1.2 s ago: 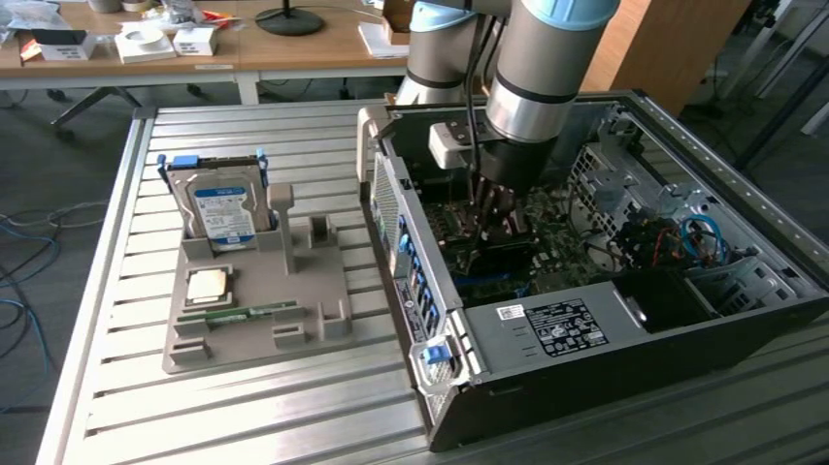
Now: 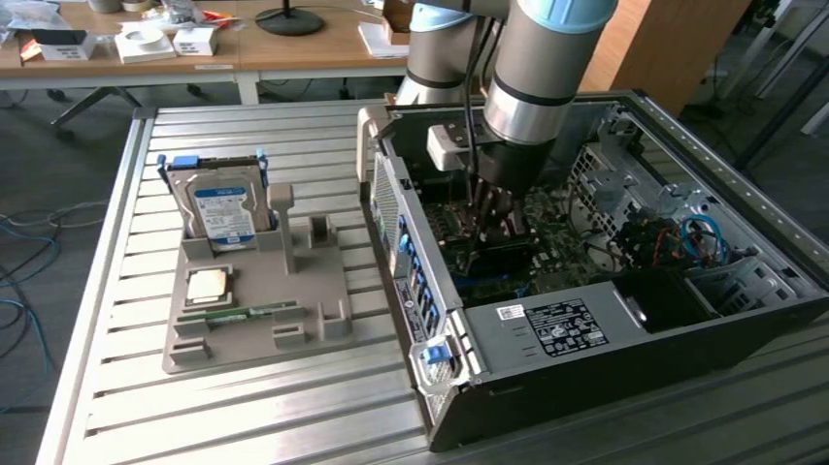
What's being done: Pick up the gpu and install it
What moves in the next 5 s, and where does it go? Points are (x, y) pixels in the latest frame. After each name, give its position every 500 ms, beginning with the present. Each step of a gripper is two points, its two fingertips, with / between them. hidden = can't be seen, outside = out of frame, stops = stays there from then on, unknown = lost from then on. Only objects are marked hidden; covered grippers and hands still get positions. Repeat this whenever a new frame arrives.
gripper: (480, 246)/(480, 247) (479, 247)/(479, 247) (479, 247)/(479, 247) (479, 248)/(479, 248) (478, 248)/(479, 249) (478, 248)/(478, 249) (479, 246)/(479, 246) (481, 241)/(481, 241) (483, 234)/(483, 234) (486, 224)/(486, 225) (488, 216)/(488, 217)

